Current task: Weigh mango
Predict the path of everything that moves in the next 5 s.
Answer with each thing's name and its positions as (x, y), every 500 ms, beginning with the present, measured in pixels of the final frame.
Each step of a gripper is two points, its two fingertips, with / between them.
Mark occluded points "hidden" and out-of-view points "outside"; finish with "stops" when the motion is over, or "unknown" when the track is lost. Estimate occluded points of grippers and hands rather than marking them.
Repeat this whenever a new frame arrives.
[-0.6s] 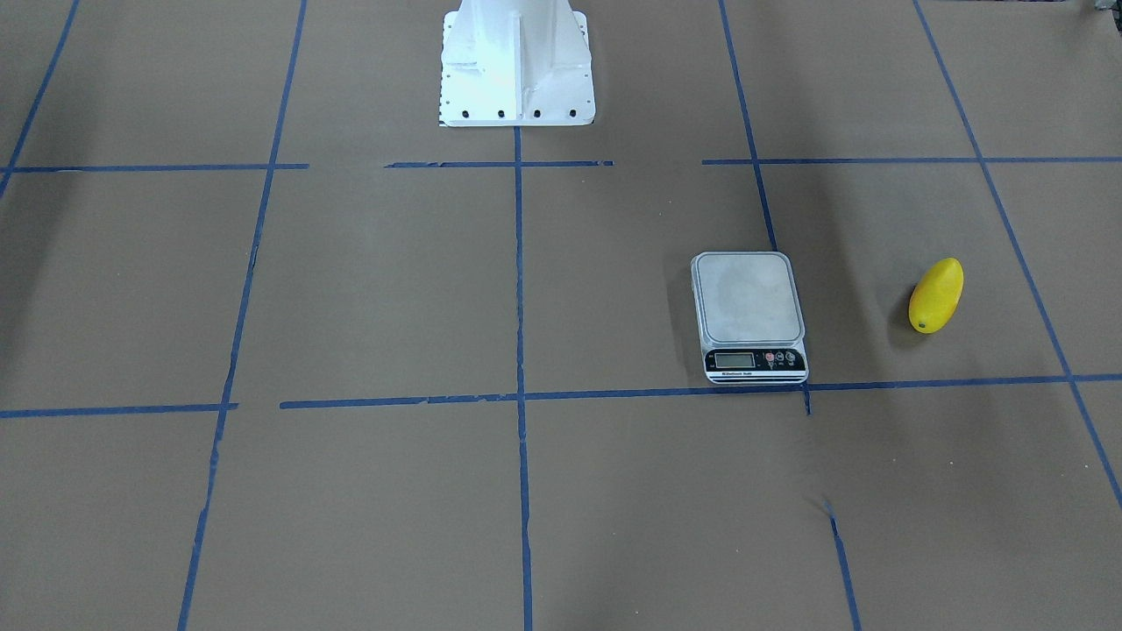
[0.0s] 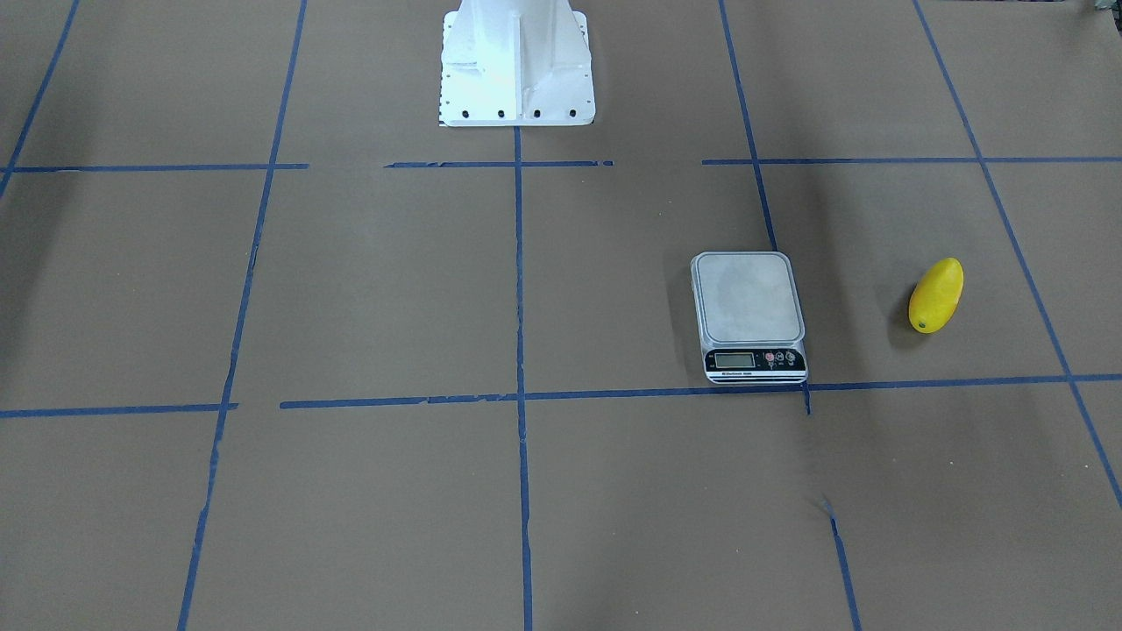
yellow mango: (936, 294) (936, 294) (936, 294) (936, 294) (936, 294) (936, 294) (964, 280) (1019, 252) (1074, 223) (995, 195) (830, 168)
robot's left gripper: outside outside/(1101, 209) (1040, 246)/(971, 235) (1006, 288)/(946, 279) (975, 292)/(918, 283) (965, 296)/(909, 286) (958, 300)/(906, 291) (945, 284)/(908, 275) (1050, 232)/(1002, 226) (1057, 185)/(1005, 181) (833, 167)/(788, 161)

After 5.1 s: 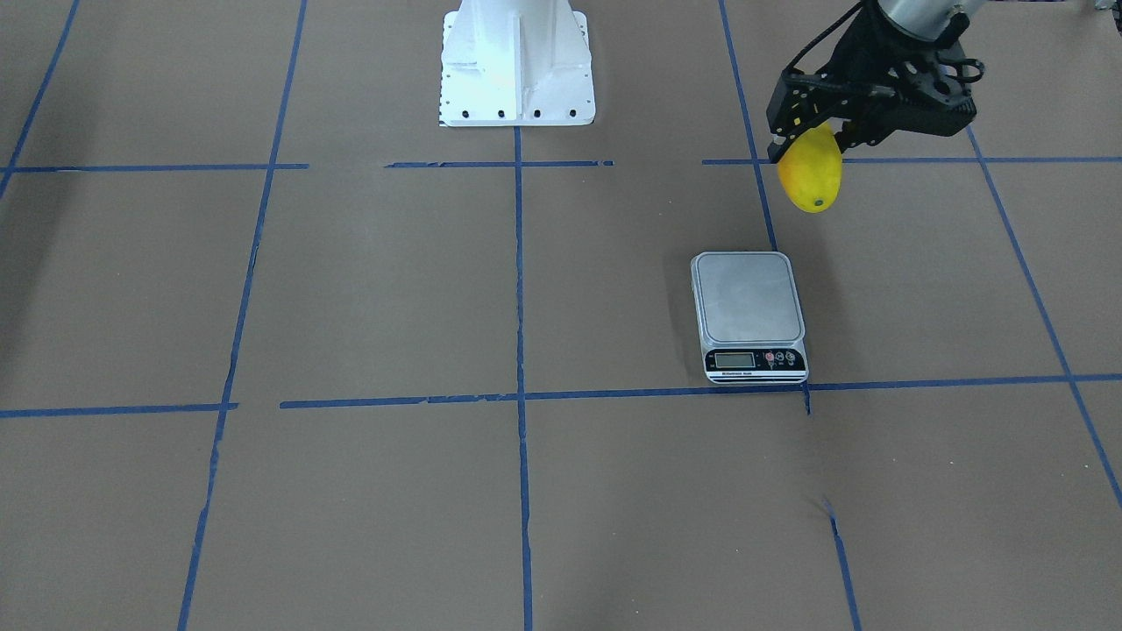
yellow mango: (810, 165) (791, 213) (771, 261) (754, 303) stops
robot's left gripper: (820, 167)/(775, 161) (775, 218)/(733, 215) (763, 274)/(724, 272) (768, 299)/(730, 298) (778, 307)/(740, 307) (786, 294)/(726, 291) (864, 228)/(791, 218) (959, 174)/(878, 169) outside/(1072, 233) outside outside

